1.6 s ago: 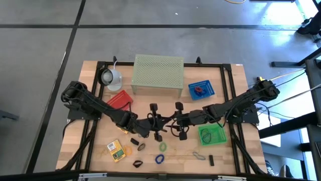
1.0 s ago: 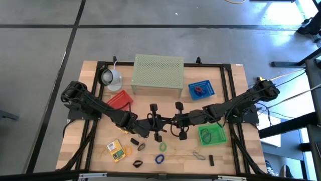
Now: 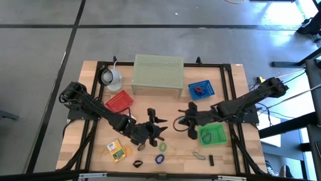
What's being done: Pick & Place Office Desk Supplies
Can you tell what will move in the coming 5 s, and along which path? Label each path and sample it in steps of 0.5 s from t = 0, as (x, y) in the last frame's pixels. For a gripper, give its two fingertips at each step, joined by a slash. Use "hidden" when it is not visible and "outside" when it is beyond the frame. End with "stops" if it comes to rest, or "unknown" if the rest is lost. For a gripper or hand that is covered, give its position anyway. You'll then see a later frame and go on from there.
thin dark hair tie: (182, 111) hidden hidden hidden hidden hidden hidden hidden (207, 137) stops
robot's left gripper: (167, 121)/(168, 126) (167, 121)/(167, 126) (168, 119)/(168, 124) (168, 119)/(168, 124) (168, 119)/(168, 124) (168, 115)/(168, 120) (169, 113)/(169, 118) (168, 113)/(169, 118) (168, 113)/(169, 119) (169, 113)/(169, 118) (169, 109)/(170, 115)
robot's right gripper: (180, 124)/(180, 124) (204, 139)/(204, 139) (207, 137)/(207, 137) (208, 140)/(210, 137) (209, 140)/(212, 135) (212, 140)/(215, 135) (207, 152)/(210, 150) (212, 162)/(216, 161) (210, 162)/(216, 160) (208, 162)/(215, 159) (210, 161)/(211, 160)

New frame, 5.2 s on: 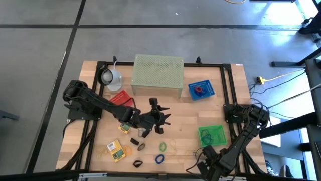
thick black hair band: hidden hidden (183, 123) (182, 119) (176, 116) (168, 112) (163, 114) (160, 117) (168, 127) hidden hidden
robot's left gripper: (169, 108)/(170, 114) (170, 108)/(171, 114) (168, 106)/(170, 111) (161, 110)/(161, 112) (133, 96)/(133, 96) (136, 116)/(136, 116) stops
robot's right gripper: (210, 161)/(211, 161) (190, 152)/(190, 152) (180, 128)/(181, 128) (185, 116)/(186, 115) (176, 117)/(177, 117) (167, 113)/(168, 112) (163, 116)/(164, 115) (158, 117)/(158, 117) (169, 129)/(169, 128) (198, 130)/(199, 130) (208, 132)/(208, 132)

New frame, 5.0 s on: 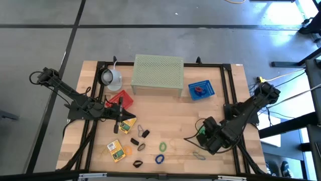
robot's right gripper: (208, 132)/(208, 132) (210, 135)/(211, 135) (209, 136)/(212, 134) (211, 141)/(217, 137) (183, 149)/(186, 144) (185, 162)/(185, 156) (187, 159)/(185, 153) (187, 154)/(185, 148) (188, 154)/(187, 150) (186, 152)/(186, 152) (175, 136)/(175, 136)

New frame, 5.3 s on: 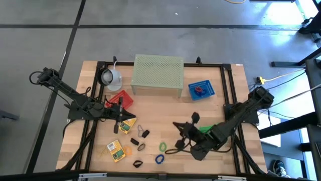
tan rubber band: (171, 122) (172, 123) (175, 126) (192, 132) (206, 137) (206, 135) (204, 133) hidden hidden (204, 134) (205, 135)
robot's right gripper: (173, 123)/(173, 123) (173, 114)/(173, 114) (176, 130)/(177, 130) (204, 139)/(204, 139) (215, 132)/(215, 132) (216, 128)/(216, 128) (210, 127)/(211, 127) (204, 137)/(204, 137) (205, 138)/(205, 137) (214, 129)/(214, 129) (217, 129)/(217, 129)

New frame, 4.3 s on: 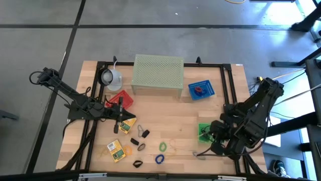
gray-blue hair tie: (199, 156) (199, 156) (199, 156) (199, 156) (199, 156) (199, 156) hidden hidden hidden hidden (186, 149)
robot's right gripper: (209, 133)/(209, 133) (215, 129)/(215, 129) (220, 131)/(220, 131) (215, 137)/(216, 135) (205, 139)/(207, 135) (196, 162)/(196, 158) (198, 161)/(198, 157) (199, 159)/(199, 155) (198, 157)/(199, 155) (198, 155)/(198, 155) (187, 151)/(187, 151)

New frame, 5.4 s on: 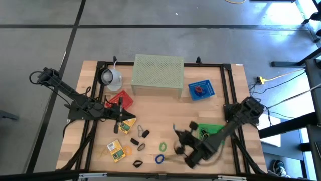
gray-blue hair tie: (174, 127) (155, 118) (165, 120) (176, 122) (189, 126) hidden hidden hidden hidden hidden hidden
robot's right gripper: (175, 129)/(175, 129) (156, 120)/(156, 120) (159, 116)/(159, 116) (166, 123)/(166, 122) (192, 131)/(192, 131) (203, 137)/(203, 137) (207, 136)/(207, 136) (207, 134)/(208, 133) (208, 137)/(212, 133) (185, 138)/(189, 133) (174, 151)/(174, 145)

